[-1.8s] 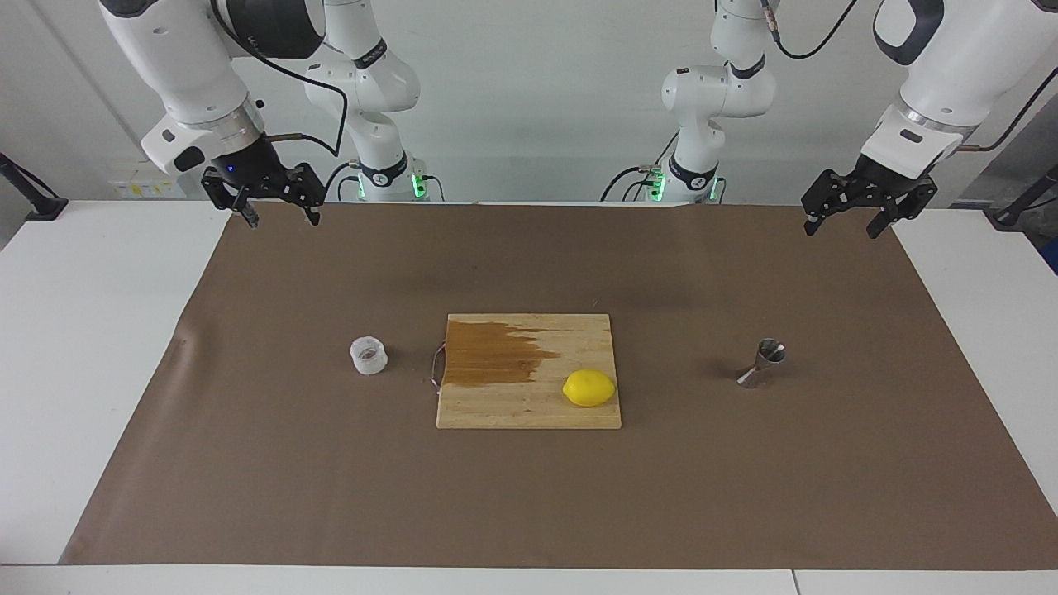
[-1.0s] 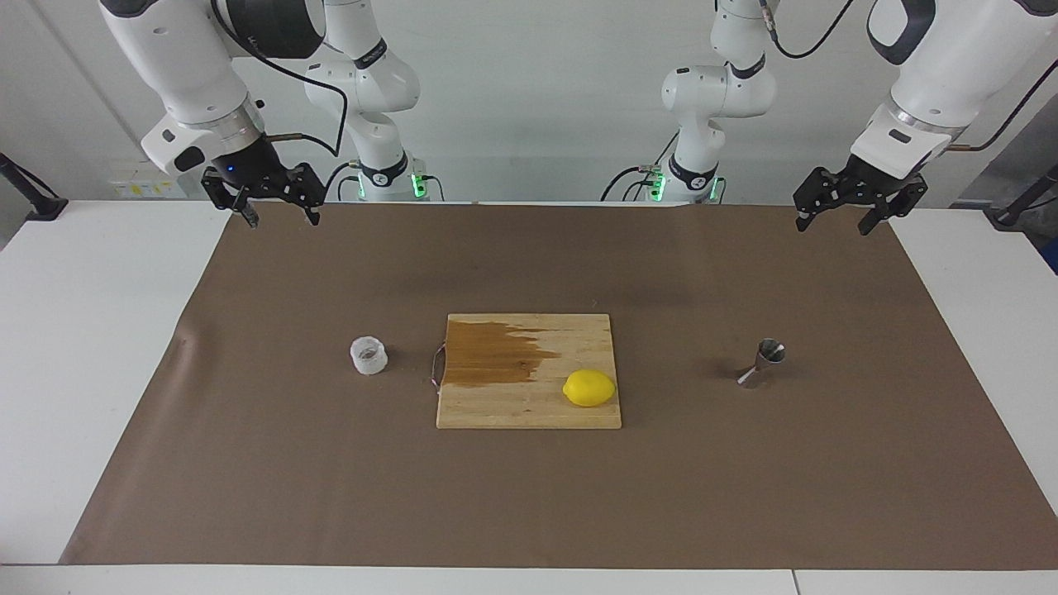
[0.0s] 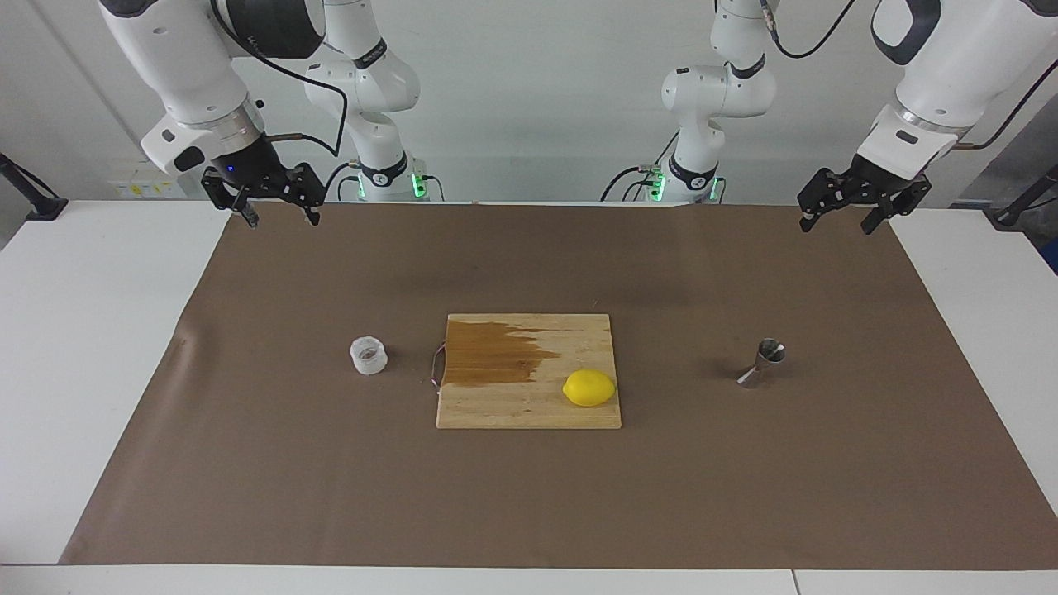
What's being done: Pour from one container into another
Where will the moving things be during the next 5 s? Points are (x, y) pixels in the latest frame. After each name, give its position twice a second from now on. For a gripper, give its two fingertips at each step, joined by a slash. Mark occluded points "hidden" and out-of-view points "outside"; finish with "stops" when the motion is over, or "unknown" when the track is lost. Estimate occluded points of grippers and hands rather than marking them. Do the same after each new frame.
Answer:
robot's left gripper: (809, 227)/(866, 229) (801, 226)/(838, 219) (800, 257)/(818, 241) (805, 282)/(804, 247) (805, 314)/(803, 278) (800, 324)/(797, 286) (795, 336)/(792, 297) (793, 349)/(791, 310) (792, 369)/(788, 327) (784, 377)/(780, 334) (782, 378)/(778, 335)

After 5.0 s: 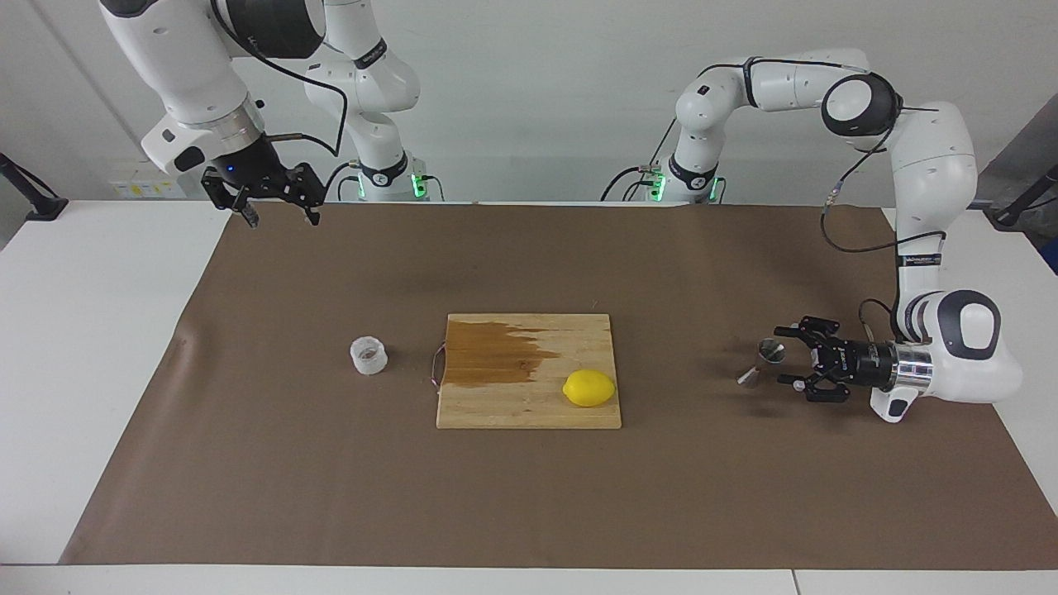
robot's left gripper: (782, 378)/(778, 334) (773, 368)/(773, 326) (771, 367)/(772, 326) (769, 374)/(769, 333) (769, 374)/(768, 333) (768, 374)/(767, 333) (766, 371)/(765, 335) (764, 367)/(763, 337) stops

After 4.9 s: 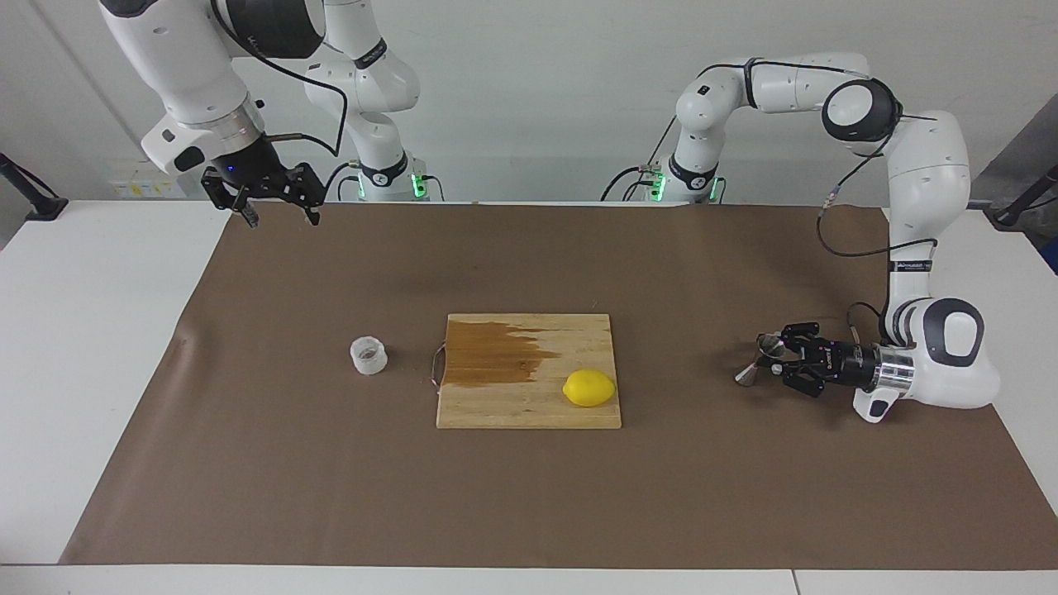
steel jigger: (759, 359) (757, 359) (755, 357) (743, 346) (710, 330) (662, 325) (613, 328) (564, 332) (512, 330) (496, 331) (496, 332)
robot's left gripper: (761, 362)/(761, 342) (761, 362)/(760, 341) (759, 361)/(759, 341) (753, 351)/(752, 331) (712, 324)/(714, 304) (667, 324)/(669, 303) (607, 330)/(609, 307) (560, 340)/(561, 317) (501, 333)/(502, 311) (490, 332)/(489, 312) (486, 335)/(484, 315)

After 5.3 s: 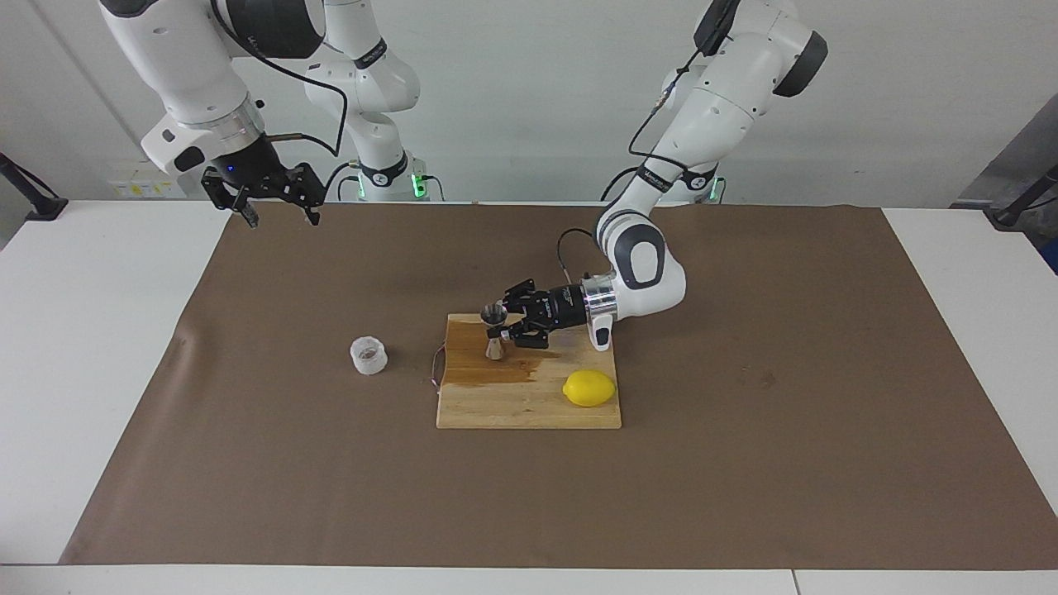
small white cup: (369, 355) (369, 355) (369, 355) (369, 355) (369, 355) (369, 355) (369, 355) (369, 355) (369, 355) (369, 353) (380, 337)
robot's left gripper: (488, 335)/(485, 317) (489, 340)/(485, 322) (491, 342)/(487, 324) (496, 347)/(488, 316) (496, 341)/(487, 303) (487, 316)/(481, 276) (529, 314)/(528, 279) (560, 310)/(574, 288) (595, 302)/(633, 293) (663, 300)/(714, 299) (746, 268)/(803, 268)
robot's right gripper: (258, 222)/(314, 220) (258, 222)/(314, 220) (258, 222)/(315, 220) (258, 224)/(315, 217) (255, 254)/(300, 220) (292, 321)/(314, 279) (338, 363)/(351, 321) (360, 375)/(369, 334) (375, 377)/(380, 337) (380, 373)/(383, 347) (377, 370)/(381, 349)

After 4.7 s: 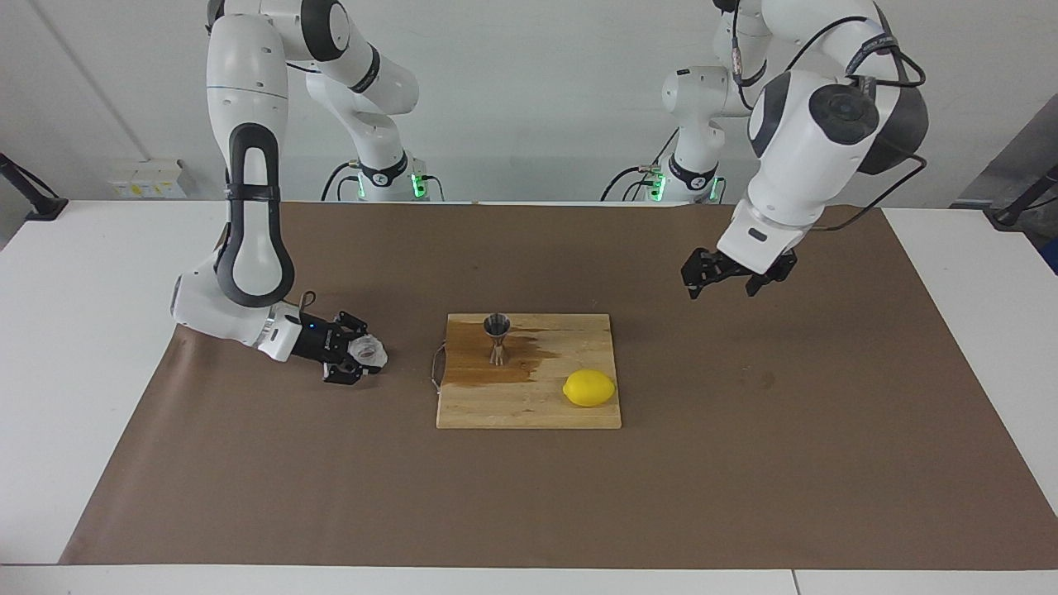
small white cup: (369, 352) (386, 329) (406, 311) (430, 302) (456, 301) (461, 300) (461, 300) (460, 303) (466, 304) stops
robot's left gripper: (694, 294)/(746, 292) (766, 256)/(824, 257) (803, 227)/(863, 229) (816, 221)/(874, 222) (816, 222)/(873, 223) (811, 224)/(868, 226) (803, 215)/(859, 218) (794, 195)/(848, 197) (801, 205)/(856, 207) (815, 221)/(873, 223) (811, 220)/(869, 222)
robot's right gripper: (381, 370)/(383, 350) (380, 362)/(384, 339) (420, 328)/(426, 305) (431, 326)/(440, 304) (447, 324)/(456, 304) (456, 323)/(464, 304) (457, 324)/(462, 306) (454, 325)/(459, 307) (462, 325)/(467, 308) stops

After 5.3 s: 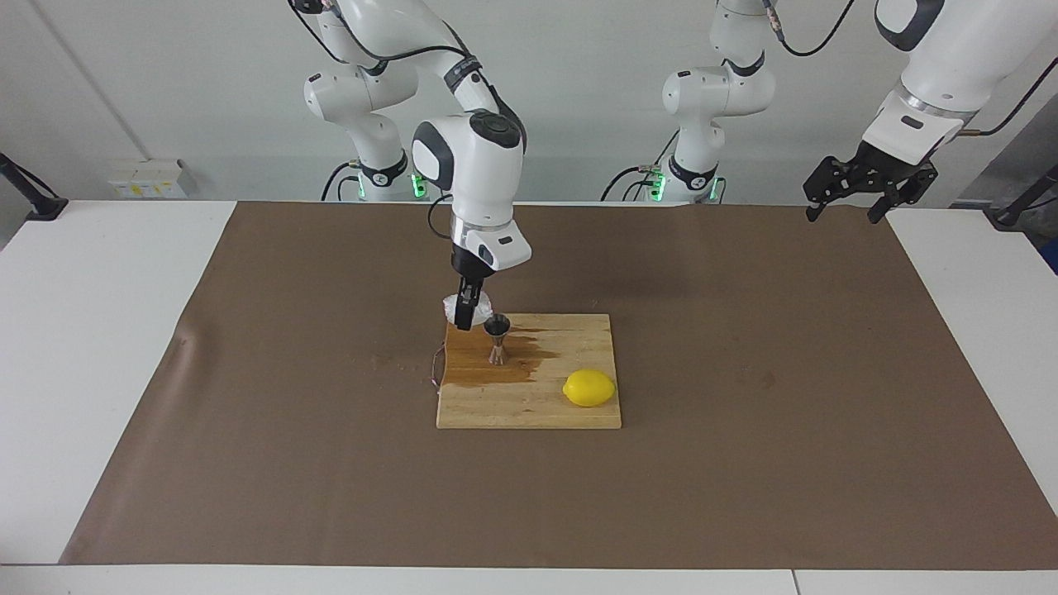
small white cup: (468, 309) (469, 307) (469, 307) (471, 307) (473, 309) (458, 303) (406, 317) (384, 339) (375, 350) (370, 356) (369, 357)
robot's right gripper: (463, 330)/(468, 313) (465, 329)/(469, 312) (466, 329)/(469, 312) (467, 328)/(471, 311) (473, 331)/(477, 312) (455, 328)/(459, 308) (406, 342)/(411, 321) (387, 363)/(393, 342) (382, 374)/(387, 354) (370, 380)/(382, 342) (350, 337)/(372, 296)

